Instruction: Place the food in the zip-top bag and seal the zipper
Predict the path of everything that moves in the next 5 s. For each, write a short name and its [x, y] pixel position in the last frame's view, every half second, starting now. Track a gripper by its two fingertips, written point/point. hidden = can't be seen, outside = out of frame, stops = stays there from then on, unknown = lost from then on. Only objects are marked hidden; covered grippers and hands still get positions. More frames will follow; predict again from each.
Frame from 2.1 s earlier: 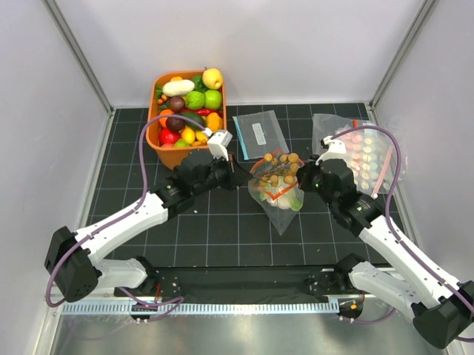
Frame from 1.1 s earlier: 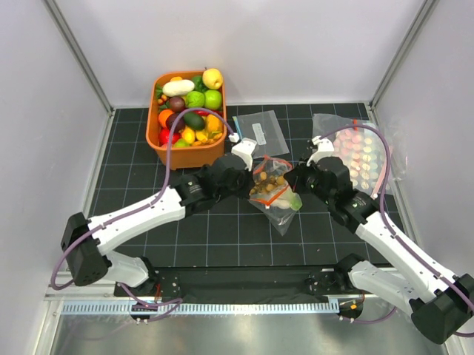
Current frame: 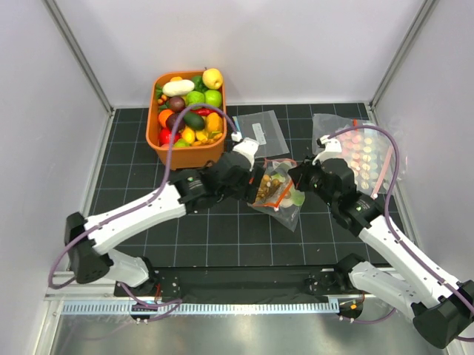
clear zip-top bag with orange zipper: [278, 191] [275, 191] [268, 190] [261, 192] [268, 190] [285, 182] [287, 183] [284, 184] [275, 186] stops
bunch of small tan longans: [267, 188] [268, 190] [267, 190] [262, 195] [268, 192] [285, 189] [287, 191] [282, 191] [275, 193] stops
white cauliflower with green leaves: [288, 195] [280, 196] [261, 201] [254, 202] [265, 199] [294, 192] [296, 192] [293, 191] [287, 193] [284, 193] [282, 194]
robot's left gripper: [236, 180]/[257, 189] [248, 191]/[248, 191] [257, 178]/[257, 178] [250, 178]/[250, 178] [242, 176]/[258, 183] [256, 197]/[273, 208] [247, 187]/[266, 196] [243, 176]/[260, 182] [253, 176]/[253, 176] stops
robot's right gripper: [290, 171]/[290, 171] [293, 165]/[293, 165] [290, 168]/[299, 167] [275, 175]/[288, 172] [282, 161]/[282, 161] [298, 157]/[298, 157] [297, 158]/[297, 158] [293, 158]/[293, 158] [275, 163]/[289, 161] [271, 176]/[285, 173] [281, 177]/[282, 177]

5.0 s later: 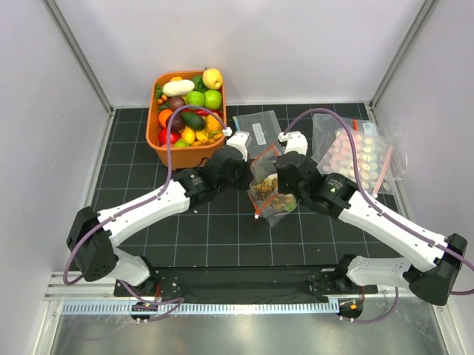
bunch of small tan longans: [272, 192] [278, 195] [277, 201] stops
white cauliflower with green leaves: [281, 194] [288, 197] [288, 204] [287, 205] [287, 205] [287, 205] [287, 205] [288, 204] stops
dark red round fruit: [176, 123] [176, 123] [176, 123] hidden hidden hidden hidden [224, 140] [251, 168] [261, 180] [264, 180]
robot's left gripper: [252, 177]/[252, 177] [256, 180]/[271, 183] [203, 154]/[230, 153] [172, 120]/[198, 109] [167, 124]/[190, 117] [167, 123]/[180, 119] [175, 116]/[190, 111] [233, 142]/[248, 141] [247, 164]/[261, 169] [255, 172]/[269, 178] [254, 170]/[276, 179]
robot's right gripper: [279, 177]/[281, 177] [289, 170]/[289, 170] [280, 172]/[280, 172] [277, 172]/[277, 172] [275, 173]/[275, 172] [275, 172]/[275, 172] [276, 171]/[276, 171] [277, 171]/[277, 171] [278, 171]/[278, 171] [278, 172]/[278, 172] [282, 172]/[282, 172]

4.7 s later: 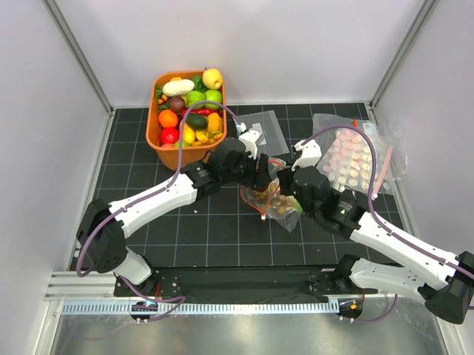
bumpy green round fruit: [195, 100] [195, 100] [195, 100] [195, 100] [195, 100] [195, 100] [195, 101] [198, 110] [222, 146] [253, 173] [271, 176]
robot's left gripper: [256, 173]/[270, 179] [251, 168]/[273, 178] [198, 134]/[220, 130] [175, 109]/[198, 101] [180, 106]/[202, 101] [185, 104]/[204, 99] [191, 103]/[203, 99] [191, 112]/[203, 105] [219, 159]/[230, 155] [241, 164]/[252, 166] [265, 177]/[277, 181]

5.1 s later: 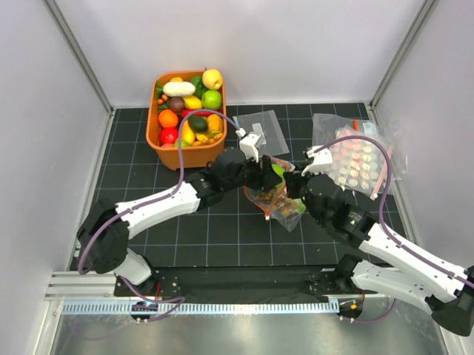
clear zip-top bag with orange zipper: [276, 193] [278, 193] [278, 195] [278, 196] [252, 193] [235, 189] [233, 188] [232, 188] [227, 187] [217, 189] [216, 191]
bunch of small tan longans: [279, 203] [282, 204] [285, 204] [289, 203] [256, 206] [236, 205] [236, 201] [235, 200] [228, 199] [214, 202] [217, 205]
white cauliflower with green leaves: [294, 203] [295, 204] [296, 205] [298, 205] [250, 202] [225, 201] [224, 201] [223, 200] [216, 198] [200, 197] [202, 197]
dark red round fruit: hidden hidden hidden [269, 188] hidden [223, 183] [221, 182] [219, 181] [218, 180] hidden hidden
bumpy green round fruit: [274, 175] [275, 179] [269, 189] [263, 198] [251, 193] [242, 185] [240, 182] [238, 180] [230, 179] [217, 182] [218, 185]
robot's left gripper: [268, 174]/[280, 179] [267, 178]/[288, 187] [243, 166]/[267, 174] [255, 183]/[256, 183] [244, 171]/[244, 171] [229, 168]/[229, 168] [224, 166]/[224, 166] [223, 165]/[223, 165] [220, 163]/[220, 163] [208, 165]/[209, 165] [211, 164]/[211, 164]
robot's right gripper: [285, 173]/[286, 173] [288, 173]/[289, 173] [289, 172]/[289, 172] [285, 173]/[286, 173] [254, 186]/[266, 180] [240, 201]/[252, 191] [245, 217]/[256, 204] [243, 225]/[248, 219] [258, 206]/[258, 206] [263, 192]/[264, 192] [240, 225]/[252, 206]

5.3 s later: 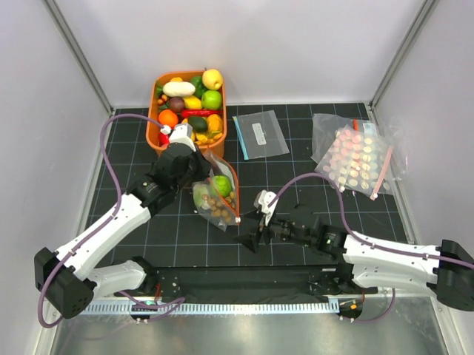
clear zip-top bag with orange zipper: [216, 192] [219, 193] [225, 199] [232, 202] [240, 207] [247, 214] stops
bunch of small tan longans: [219, 207] [222, 209] [230, 215] [239, 219] [248, 224] [256, 232] [257, 233] [259, 232] [259, 229] [258, 228] [258, 233]
white cauliflower with green leaves: [203, 197] [206, 201] [215, 211] [221, 218] [230, 224] [238, 231] stops
bumpy green round fruit: [220, 186] [222, 188] [229, 193] [237, 196] [244, 201] [252, 207] [254, 207] [257, 207] [256, 205] [255, 204] [252, 206]
robot's left gripper: [210, 164]/[210, 164] [211, 164]/[212, 164] [195, 161]/[219, 158] [214, 160]/[237, 166] [234, 166]/[253, 185] [257, 183]/[265, 207] [264, 198]/[267, 219] [265, 214]/[265, 214] [259, 202]/[259, 202] [260, 204]/[260, 204] [259, 202]/[262, 211]
robot's right gripper: [234, 237]/[244, 215] [232, 219]/[234, 216] [242, 210]/[243, 209] [246, 213]/[247, 211] [254, 213]/[256, 211] [257, 219]/[258, 217] [259, 218]/[260, 216] [262, 217]/[263, 215] [259, 218]/[265, 210] [262, 215]/[269, 205] [264, 210]/[264, 210]

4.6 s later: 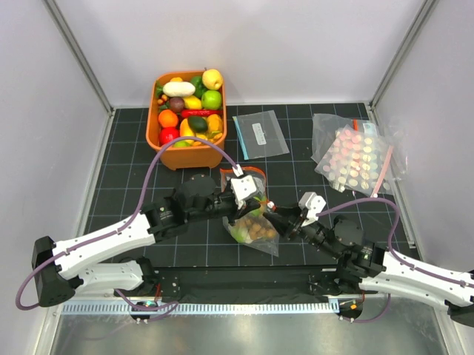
clear zip-top bag with orange zipper: [248, 212] [249, 216] [246, 220] [245, 222] [245, 224] [245, 225] [244, 225] [250, 226] [274, 220] [289, 213] [270, 199]
bunch of small tan longans: [258, 228] [258, 234] [256, 240] [256, 242] [254, 245] [254, 246] [254, 245] [266, 231] [290, 219] [303, 213] [284, 203]
white cauliflower with green leaves: [241, 230] [241, 233] [240, 237] [238, 238] [237, 242] [237, 243] [236, 243] [252, 238] [273, 235] [284, 227] [266, 215]
dark red round fruit: hidden hidden hidden hidden hidden hidden hidden [232, 230] [247, 228] [262, 217] [244, 202]
bumpy green round fruit: [255, 204] [251, 207] [251, 213] [249, 217] [249, 220] [251, 220] [249, 221] [249, 223] [265, 215] [283, 208] [264, 196]
robot's left gripper: [260, 205]/[260, 205] [256, 199]/[261, 214] [257, 205]/[260, 233] [262, 213]/[263, 235] [263, 219]/[263, 231] [262, 213]/[262, 236] [264, 225]/[264, 227] [265, 219]/[265, 219] [254, 201]/[254, 201] [251, 195]/[252, 196] [236, 180]/[236, 180]
robot's right gripper: [263, 213]/[268, 206] [262, 213]/[262, 213] [254, 226]/[254, 226] [253, 229]/[253, 229] [256, 226]/[256, 226] [255, 226]/[255, 226] [256, 226]/[256, 226] [268, 217]/[268, 217] [305, 194]/[305, 194] [333, 192]/[333, 192] [316, 188]/[316, 188]

